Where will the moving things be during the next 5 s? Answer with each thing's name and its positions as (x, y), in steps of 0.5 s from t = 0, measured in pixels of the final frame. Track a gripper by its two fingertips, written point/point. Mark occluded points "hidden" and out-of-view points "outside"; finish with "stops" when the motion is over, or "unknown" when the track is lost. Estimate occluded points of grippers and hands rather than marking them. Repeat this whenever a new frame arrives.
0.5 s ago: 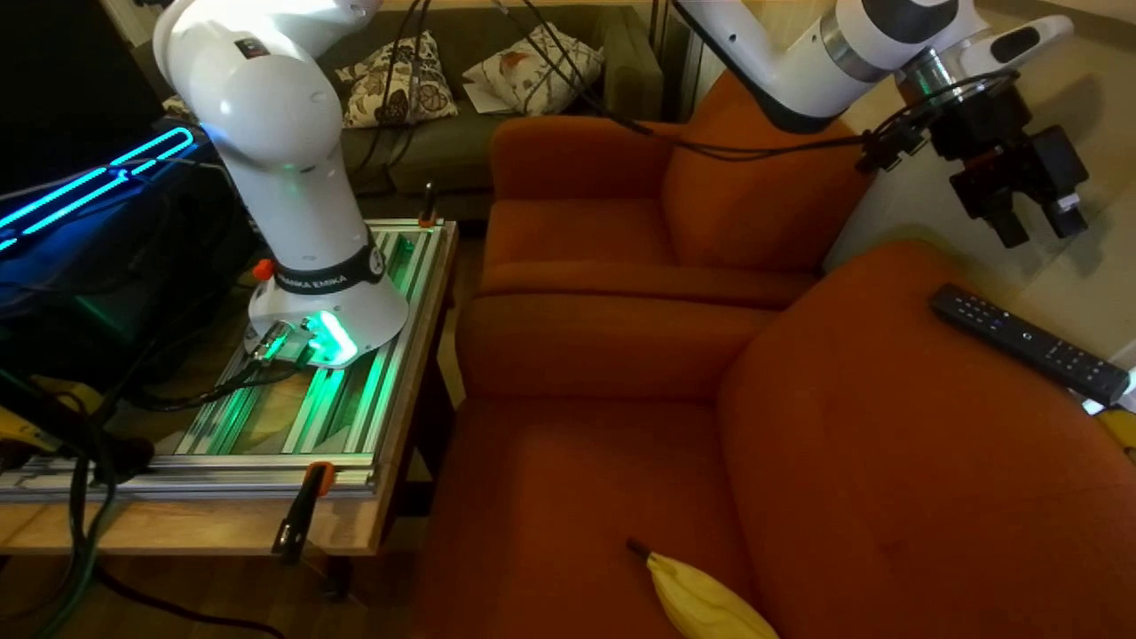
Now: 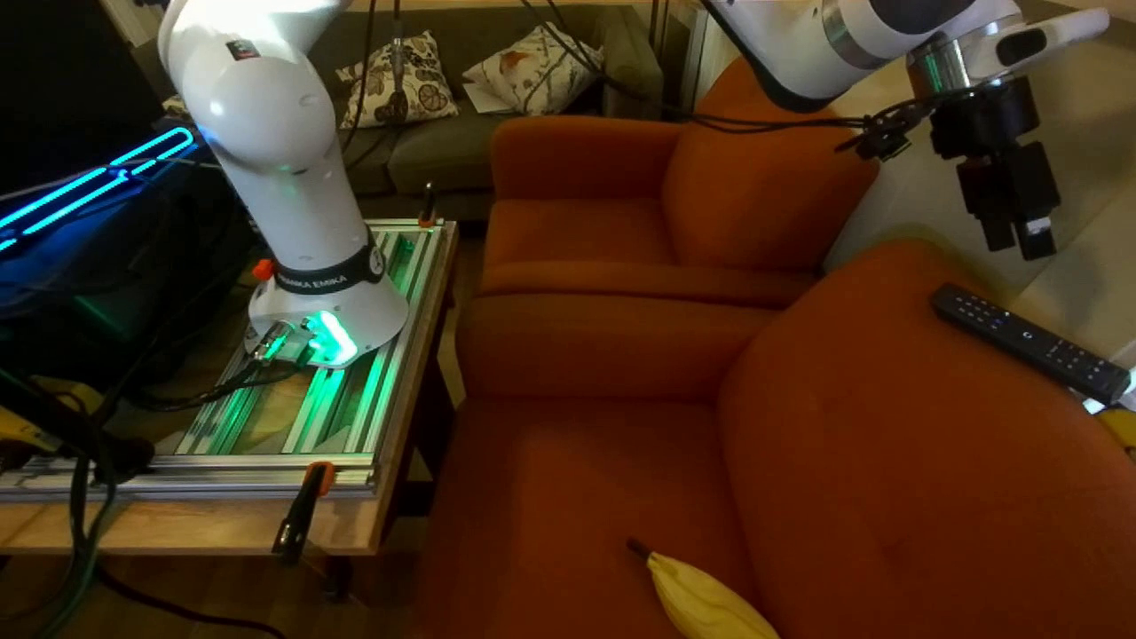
black remote control: (1029, 344) (1029, 344) (1029, 344) (1029, 344) (1029, 344) (1031, 344) (1030, 345) (1028, 344) (991, 322) (912, 304) (854, 293)
gripper: (1042, 253)/(1006, 246) (994, 299)/(986, 272) (979, 316)/(997, 273) (985, 319)/(1010, 271) (988, 327)/(1004, 278) (985, 347)/(995, 298) (986, 352)/(992, 323) (989, 358)/(994, 332) (956, 333)/(959, 309) (878, 313)/(883, 290) (815, 304)/(819, 284)

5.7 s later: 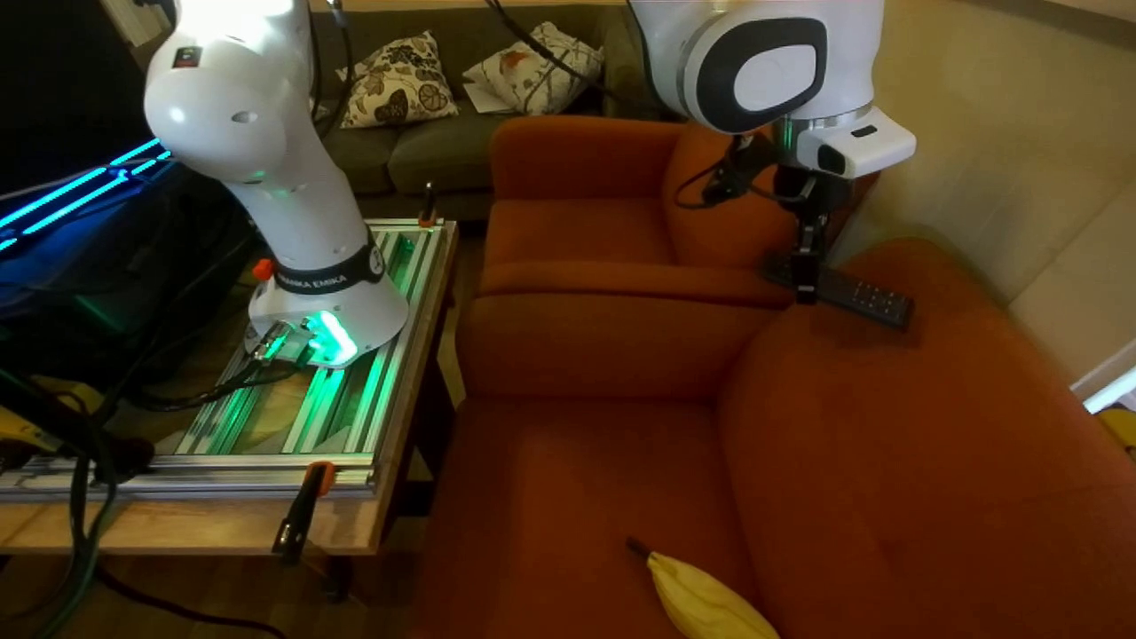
black remote control: (836, 291) (796, 283) (755, 270) (737, 274) (723, 281) (710, 288) (703, 298) (698, 307) stops
gripper: (808, 302)/(812, 281) (774, 295)/(775, 276) (734, 284)/(731, 266) (713, 270)/(709, 253) (698, 283)/(694, 266) (699, 301)/(695, 284) (693, 310)/(689, 293) (686, 318)/(682, 301) (688, 321)/(683, 303) (694, 329)/(686, 296) (706, 321)/(697, 288)

